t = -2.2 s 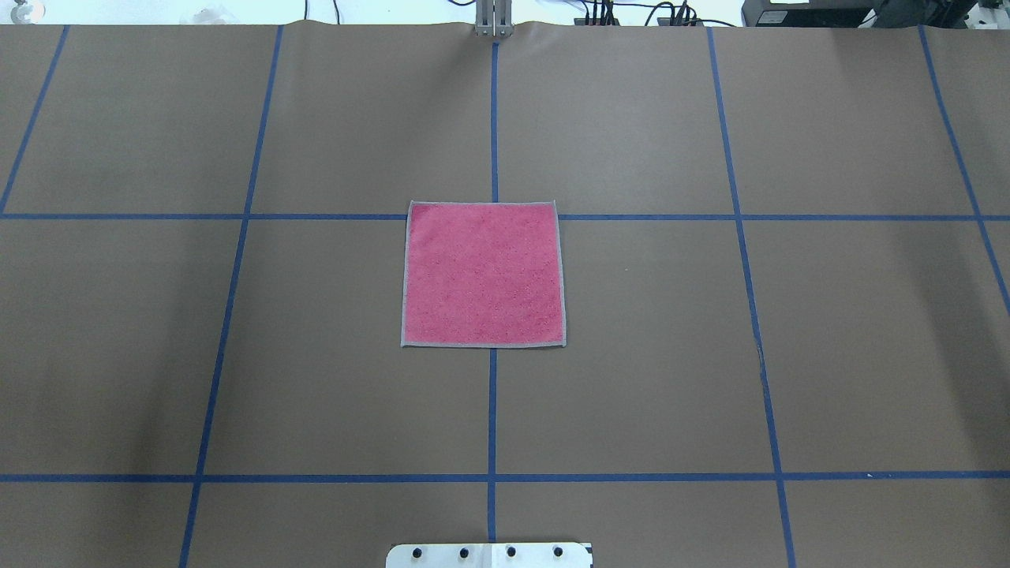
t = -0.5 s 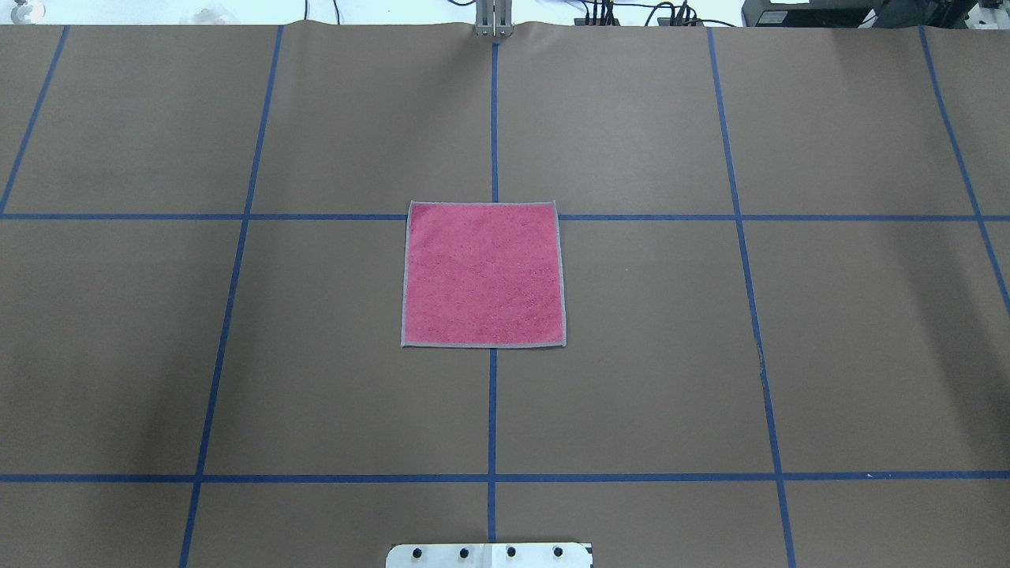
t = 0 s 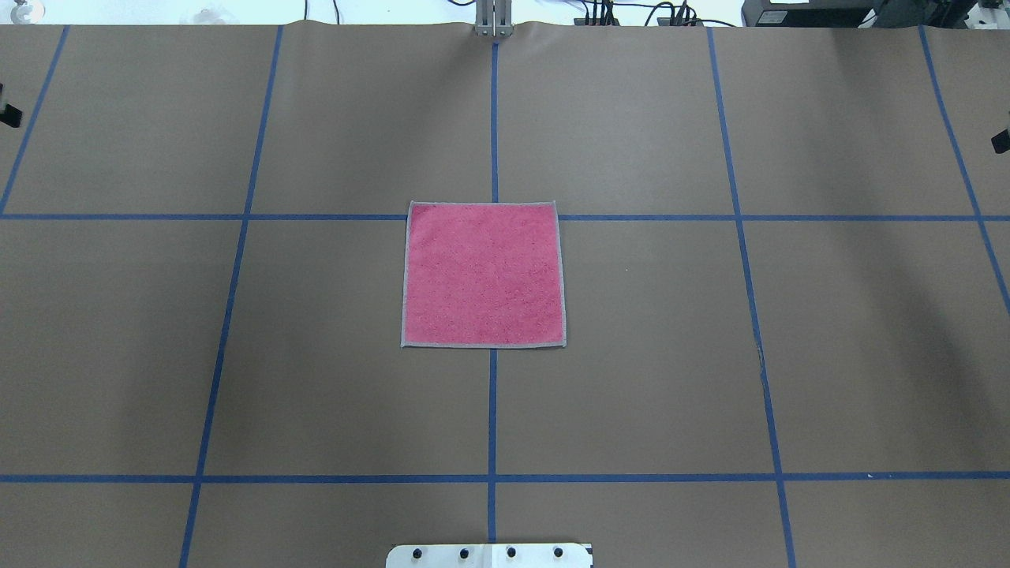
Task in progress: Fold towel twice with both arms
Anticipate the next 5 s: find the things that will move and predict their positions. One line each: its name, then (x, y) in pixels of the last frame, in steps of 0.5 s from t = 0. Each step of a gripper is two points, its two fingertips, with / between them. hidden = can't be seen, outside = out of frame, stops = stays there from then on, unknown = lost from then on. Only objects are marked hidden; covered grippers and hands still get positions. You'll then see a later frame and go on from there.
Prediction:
robot's left gripper: outside/(18, 126) (170, 196)/(226, 179) (274, 234)/(326, 204) (353, 289)/(402, 257) (388, 314)/(436, 285) (392, 322)/(440, 295) (393, 329)/(440, 303) (395, 335)/(441, 310) (397, 341)/(443, 317) stops
robot's right gripper: (996, 149)/outside (893, 128)/(951, 140) (755, 146)/(805, 173) (656, 211)/(702, 240) (635, 231)/(681, 258) (628, 229)/(675, 256) stops

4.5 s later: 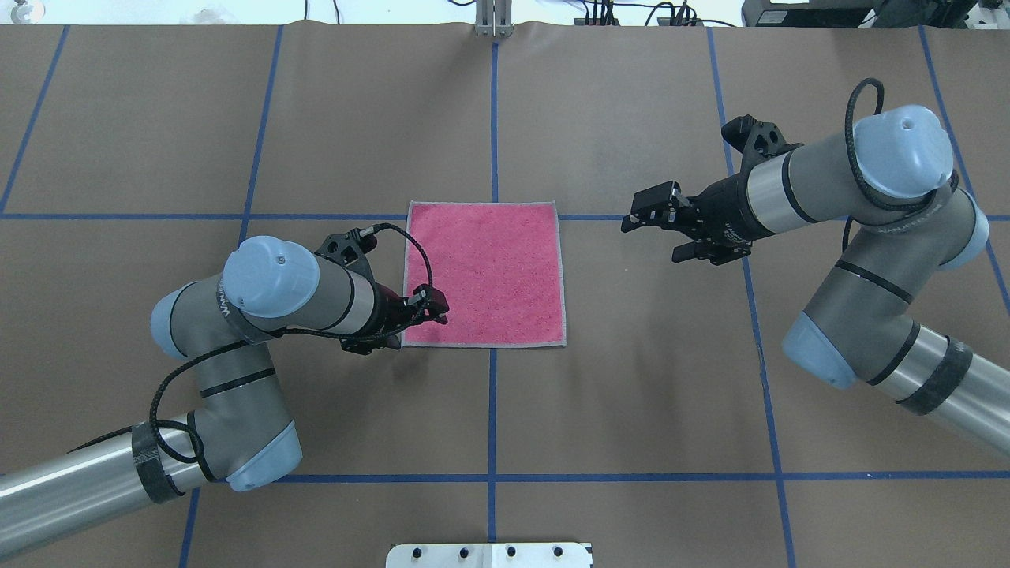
robot's left gripper: (401, 342)/(443, 320) (404, 342)/(442, 322) (406, 342)/(441, 324) (412, 341)/(438, 327) (416, 340)/(436, 329) (432, 334)/(433, 333) stops
robot's right gripper: (624, 227)/(671, 255) (624, 227)/(671, 255) (624, 227)/(671, 255) (625, 227)/(671, 255) (626, 227)/(672, 255) (626, 227)/(673, 255) (609, 240)/(656, 269) (561, 258)/(609, 290) (537, 281)/(585, 310) (536, 299)/(584, 325) (534, 309)/(580, 333)

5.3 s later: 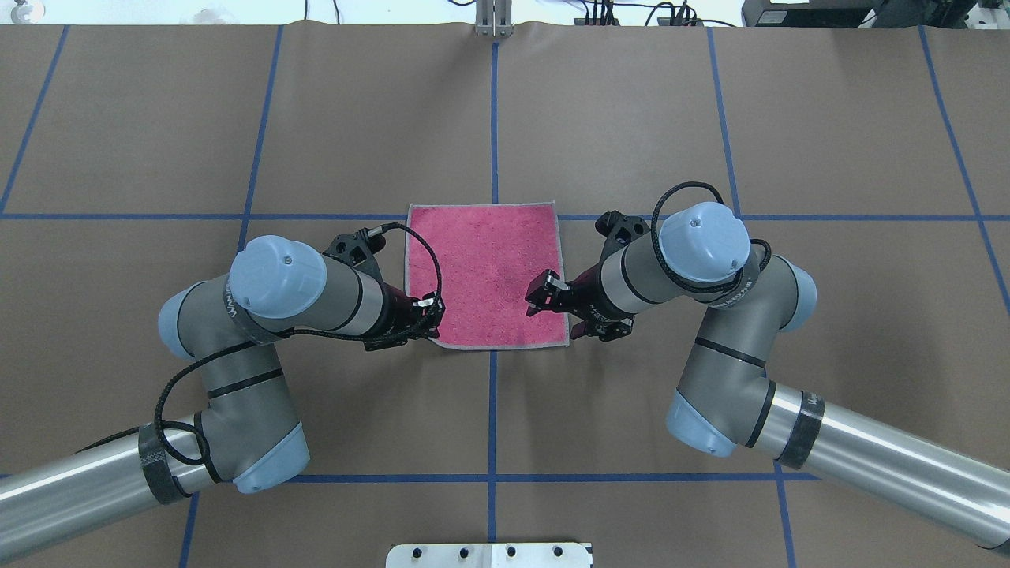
pink and grey towel: (486, 276) (486, 276) (486, 276) (486, 276) (486, 276) (486, 272) (486, 262) (486, 252) (486, 243) stops
robot's left gripper: (434, 333)/(435, 332) (433, 333)/(434, 332) (433, 333)/(434, 333) (433, 333)/(434, 333) (436, 332)/(437, 331) (443, 325)/(443, 324) (439, 293)/(440, 293) (433, 272)/(434, 272) (428, 265)/(429, 264) (428, 255)/(429, 255) (429, 250)/(430, 249)
robot's right gripper: (531, 311)/(571, 332) (534, 317)/(575, 336) (537, 319)/(573, 336) (546, 325)/(559, 331) (549, 326)/(550, 327) (545, 317)/(545, 318) (546, 298)/(547, 299) (550, 273)/(551, 273) (552, 254)/(553, 254) (550, 243)/(551, 243) (552, 227)/(553, 227)

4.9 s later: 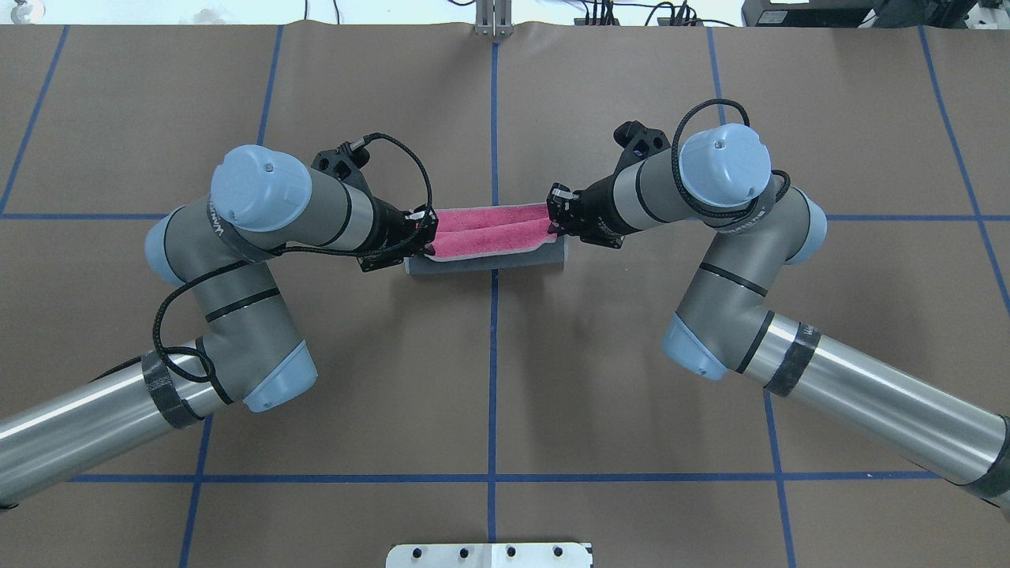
robot's left gripper: (429, 251)/(430, 251) (427, 248)/(428, 247) (425, 247)/(426, 246) (424, 240)/(425, 240) (438, 232)/(439, 232) (438, 229)/(439, 229) (434, 229)/(441, 224) (410, 234)/(454, 200) (379, 204)/(423, 167) (337, 193)/(381, 155) (330, 197)/(375, 160)
robot's right gripper: (553, 230)/(554, 231) (551, 215)/(552, 215) (555, 211)/(555, 211) (549, 207)/(549, 208) (546, 206)/(546, 207) (545, 206)/(545, 206) (536, 198)/(556, 212) (528, 187)/(572, 218) (524, 193)/(568, 224) (516, 214)/(560, 244) (511, 217)/(556, 247)

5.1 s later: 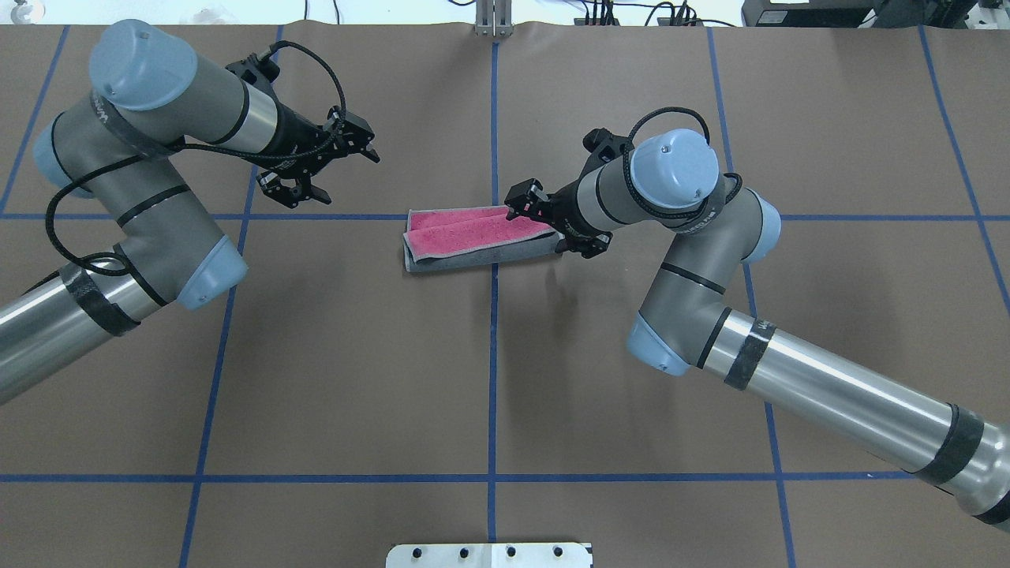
robot's left gripper: (330, 198)/(374, 160) (329, 200)/(373, 162) (328, 200)/(373, 162) (327, 200)/(371, 163) (324, 202)/(368, 164) (323, 200)/(367, 163) (312, 201)/(356, 164) stops
robot's right gripper: (511, 214)/(556, 245) (503, 198)/(548, 229) (505, 201)/(549, 231) (498, 198)/(542, 228) (497, 190)/(541, 220) (497, 170)/(541, 201) (494, 164)/(538, 194) (488, 155)/(532, 187) (491, 170)/(535, 203) (495, 193)/(539, 225) (501, 207)/(545, 238)

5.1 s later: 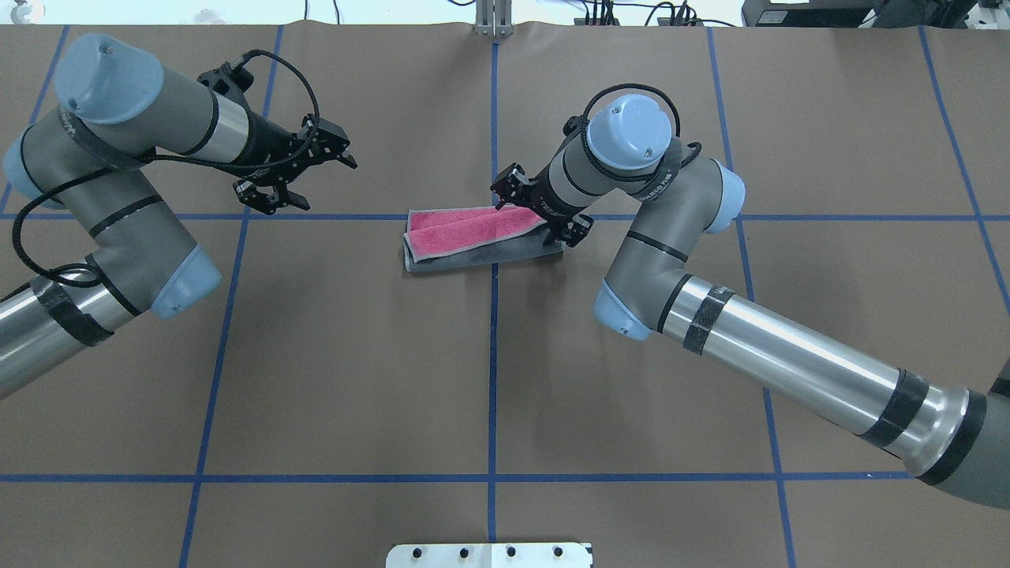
robot's left gripper: (309, 204)/(352, 166) (308, 203)/(351, 166) (308, 203)/(351, 165) (306, 201)/(350, 163) (304, 198)/(347, 160) (304, 195)/(347, 157) (311, 195)/(354, 156) (343, 221)/(387, 185) (399, 254)/(443, 221) (412, 252)/(454, 221) (409, 249)/(451, 220)
robot's right gripper: (501, 206)/(545, 238) (498, 199)/(541, 230) (499, 188)/(538, 216) (514, 190)/(520, 195) (516, 178)/(526, 186) (508, 163)/(547, 193) (507, 139)/(549, 171) (530, 87)/(573, 122) (546, 63)/(590, 100) stops

